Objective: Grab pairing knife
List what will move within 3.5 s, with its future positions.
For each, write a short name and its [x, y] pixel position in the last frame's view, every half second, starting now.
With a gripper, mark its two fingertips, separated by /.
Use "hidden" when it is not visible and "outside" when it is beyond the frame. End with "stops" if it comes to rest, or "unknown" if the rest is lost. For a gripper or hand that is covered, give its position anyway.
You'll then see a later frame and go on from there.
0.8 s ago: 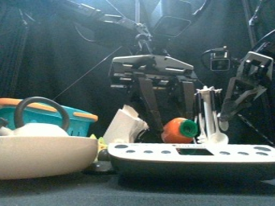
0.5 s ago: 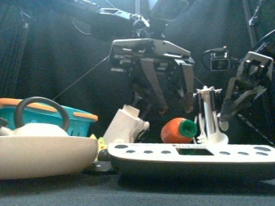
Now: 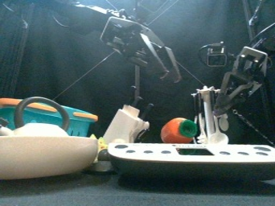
left gripper: [162, 78]/[177, 81] [152, 65]/[158, 65] [136, 56]/[139, 54] [113, 60]/[116, 58] [100, 67]/[103, 65] [97, 69]/[100, 67] [96, 71]/[99, 69] [96, 71]/[98, 69]
right gripper: [214, 113]/[218, 115] [197, 99]/[200, 101] [177, 84]/[181, 87] [157, 78]/[160, 85] [148, 90]/[151, 96] [144, 103]/[147, 108] [141, 111]/[145, 115] [142, 112]/[145, 115]

